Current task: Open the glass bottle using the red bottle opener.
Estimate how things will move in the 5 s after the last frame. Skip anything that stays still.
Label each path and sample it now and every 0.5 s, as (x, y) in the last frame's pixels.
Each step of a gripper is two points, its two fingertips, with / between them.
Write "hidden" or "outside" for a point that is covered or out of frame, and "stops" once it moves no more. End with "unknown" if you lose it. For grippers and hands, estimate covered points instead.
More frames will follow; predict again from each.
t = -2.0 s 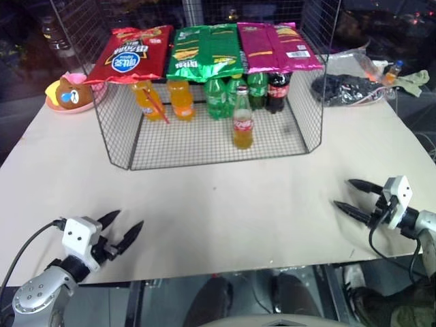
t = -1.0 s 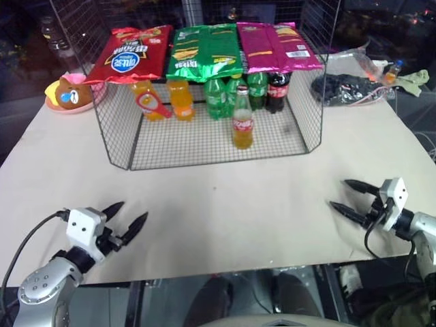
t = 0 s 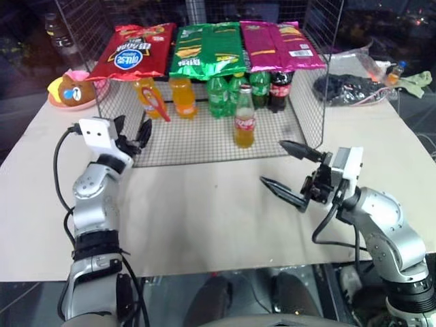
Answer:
red bottle opener: (155, 104) (155, 101) (144, 102) (149, 99) (152, 97) (148, 94) (176, 112) (222, 143) (232, 157) (243, 171) (263, 155)
left gripper: (124, 115)/(150, 119) (131, 107)/(155, 109) (135, 104)/(161, 106) (135, 95)/(156, 94) (146, 95)/(151, 94) (143, 93)/(147, 92) (170, 110)/(174, 110) (217, 138)/(220, 141) (228, 151)/(231, 154) (239, 163)/(242, 166) (229, 140)/(243, 149)
right gripper: (279, 142)/(260, 177) (278, 133)/(254, 166) (280, 134)/(255, 166) (283, 136)/(259, 166) (285, 134)/(260, 166) (284, 135)/(260, 166) (279, 142)/(256, 170) (267, 158)/(250, 179) (259, 172)/(248, 186) (251, 186)/(246, 193) (266, 167)/(262, 173)

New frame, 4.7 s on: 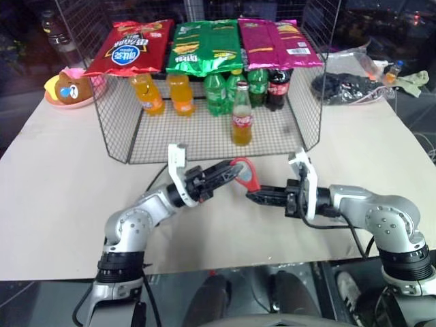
red bottle opener: (246, 175) (275, 142) (288, 125) (282, 131) (285, 128) (293, 118) (295, 109) (290, 108) (288, 110) (285, 109) (284, 106)
glass Coca-Cola bottle: (242, 117) (243, 116) (242, 116) (241, 117) (238, 121) (229, 132) (219, 149) (218, 157) stops
metal bottle cap: (243, 84) (243, 83) (243, 83) (241, 84) (237, 88) (226, 100) (215, 118) (214, 128) (213, 131) stops
left gripper: (234, 161)/(243, 166) (226, 125)/(244, 137) (226, 103)/(249, 118) (233, 103)/(258, 115) (231, 108)/(256, 118) (221, 119)/(246, 130) (212, 136)/(238, 146) (209, 138)/(237, 152) (207, 134)/(239, 152) (206, 134)/(239, 153) (208, 136)/(234, 147)
right gripper: (250, 189)/(246, 196) (277, 153)/(272, 158) (290, 134)/(284, 138) (285, 139)/(279, 143) (288, 136)/(282, 139) (296, 126)/(289, 130) (298, 118)/(291, 121) (293, 117)/(287, 121) (291, 118)/(285, 122) (289, 117)/(283, 120) (288, 114)/(282, 118)

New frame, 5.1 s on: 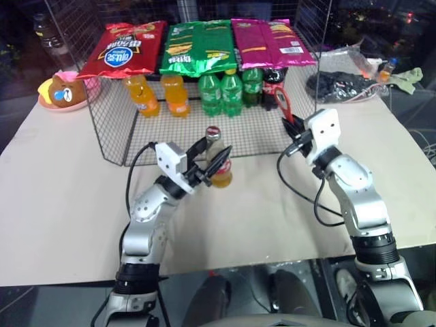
red bottle opener: (284, 105) (246, 125) (229, 133) (228, 132) (227, 131) (228, 129) (230, 126) (230, 115) (232, 99) (239, 114) (246, 128)
metal bottle cap: (213, 131) (215, 131) (216, 132) (217, 132) (217, 132) (219, 131) (222, 128) (223, 123) (228, 190) (229, 188) (230, 186)
left gripper: (208, 136)/(232, 145) (209, 136)/(233, 145) (210, 135)/(233, 145) (211, 135)/(234, 145) (211, 135)/(234, 144) (212, 134)/(235, 144) (214, 133)/(236, 143) (213, 132)/(236, 142) (217, 131)/(238, 142) (213, 139)/(239, 151) (209, 146)/(241, 161)
right gripper: (287, 113)/(281, 118) (253, 126)/(249, 133) (240, 129)/(237, 139) (238, 127)/(237, 137) (237, 125)/(236, 136) (238, 123)/(237, 133) (241, 116)/(242, 128) (242, 104)/(243, 118) (244, 92)/(245, 108) (249, 111)/(248, 122) (254, 130)/(250, 137)

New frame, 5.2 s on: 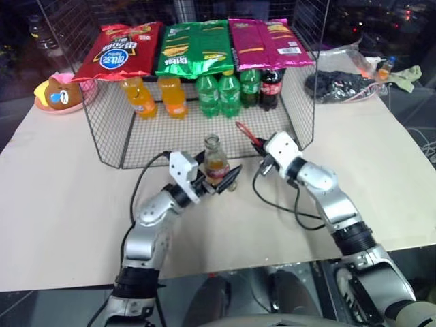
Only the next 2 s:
red bottle opener: (249, 134) (255, 140) (261, 144) (269, 149) (276, 160)
left gripper: (208, 149)/(242, 165) (207, 149)/(240, 165) (205, 150)/(236, 167) (201, 155)/(228, 174) (193, 163)/(219, 182)
right gripper: (255, 138)/(251, 142) (262, 145)/(258, 151) (268, 150)/(263, 155) (275, 156)/(270, 161) (282, 168)/(277, 173)

